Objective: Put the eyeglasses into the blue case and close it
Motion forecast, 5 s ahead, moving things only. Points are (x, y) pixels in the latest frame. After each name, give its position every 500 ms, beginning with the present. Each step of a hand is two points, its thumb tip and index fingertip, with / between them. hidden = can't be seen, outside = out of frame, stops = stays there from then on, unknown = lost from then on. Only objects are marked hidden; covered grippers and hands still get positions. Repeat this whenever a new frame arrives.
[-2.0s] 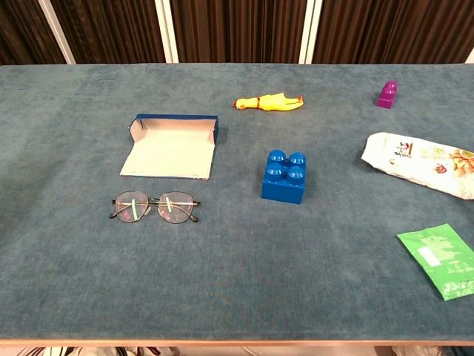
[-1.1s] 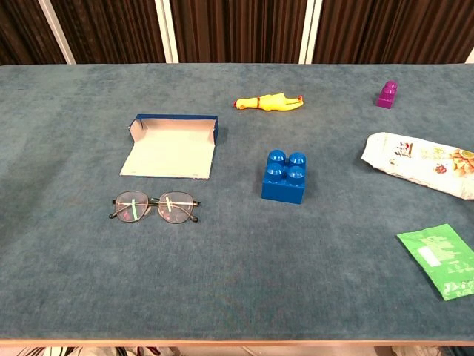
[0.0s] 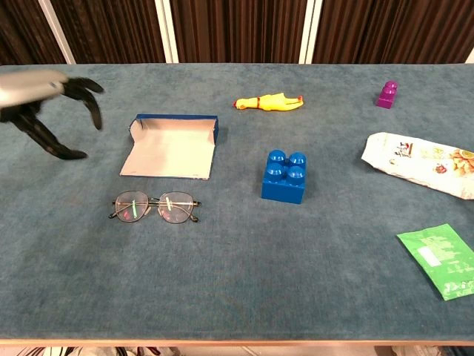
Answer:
wire-frame eyeglasses: (155, 207) (155, 207) (155, 207) (153, 206) (150, 204) (144, 202) (141, 193) (150, 151) (159, 127) (174, 130) (168, 131)
five-fingered robot hand: (85, 156)/(99, 128) (133, 191)/(145, 170) (149, 200)/(157, 187) (154, 201)/(158, 193) (150, 199)/(152, 195) (147, 197)/(148, 192) (142, 188)/(144, 184) (148, 148)/(150, 142) (156, 125)/(158, 120) (171, 128)/(172, 123) (165, 130)/(167, 125)

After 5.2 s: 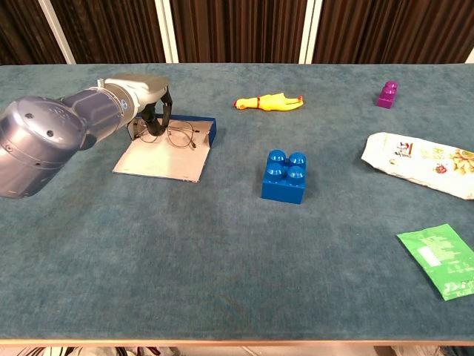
five-fingered robot hand: (162, 131)/(164, 126) (163, 134)/(165, 129) (167, 133)/(169, 128) (165, 135)/(168, 129) (166, 130)/(171, 117) (158, 132)/(168, 108) (145, 159)/(159, 123) (153, 168)/(168, 134) (155, 168)/(169, 133) (158, 169)/(172, 137) (162, 163)/(175, 131)

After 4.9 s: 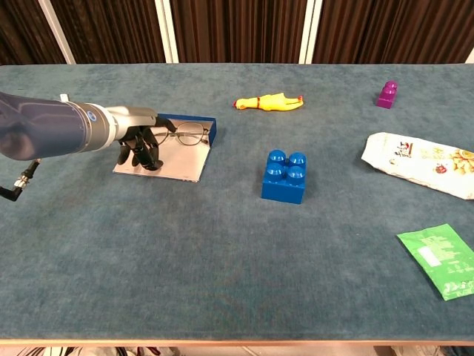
wire-frame eyeglasses: (174, 133) (173, 131) (176, 130) (178, 130) (179, 131) (179, 131) (179, 131) (179, 131) (179, 131) (179, 129) (182, 124)
blue eyeglass case: (167, 147) (167, 147) (167, 147) (167, 147) (167, 147) (167, 147) (167, 147) (167, 147) (167, 147) (168, 145) (172, 136)
five-fingered robot hand: (162, 163)/(175, 131) (163, 162)/(175, 132) (167, 159)/(179, 129) (167, 158)/(179, 126) (158, 159)/(174, 124) (142, 169)/(162, 131) (140, 179)/(162, 138) (151, 183)/(173, 144) (155, 181)/(176, 144) (156, 177)/(176, 144) (157, 161)/(175, 135)

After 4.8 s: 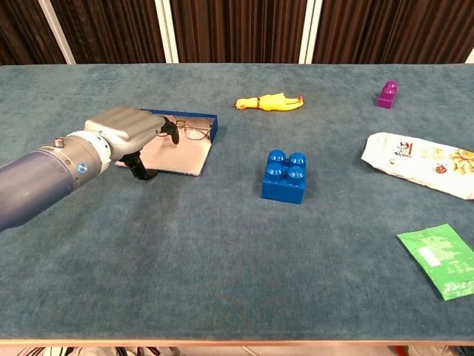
wire-frame eyeglasses: (181, 127) (184, 119) (186, 118) (186, 118) (183, 120) (173, 131) hidden hidden hidden hidden hidden
blue eyeglass case: (169, 142) (176, 127) (178, 124) (178, 124) (175, 126) (164, 134) (162, 141) (169, 142) (174, 140) stops
five-fingered robot hand: (156, 173)/(176, 143) (159, 144)/(172, 123) (153, 135)/(158, 123) (150, 134)/(154, 123) (146, 136)/(148, 127) (130, 136)/(132, 128) (129, 133)/(131, 125) (141, 130)/(144, 122) (152, 126)/(154, 117) (157, 122)/(159, 112) (163, 122)/(171, 108)

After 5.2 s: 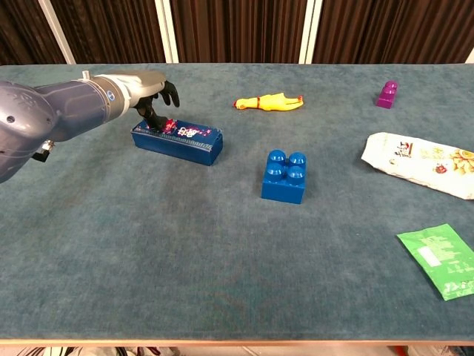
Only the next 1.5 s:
five-fingered robot hand: (166, 122)/(178, 106) (152, 114)/(165, 80) (130, 102)/(147, 59) outside

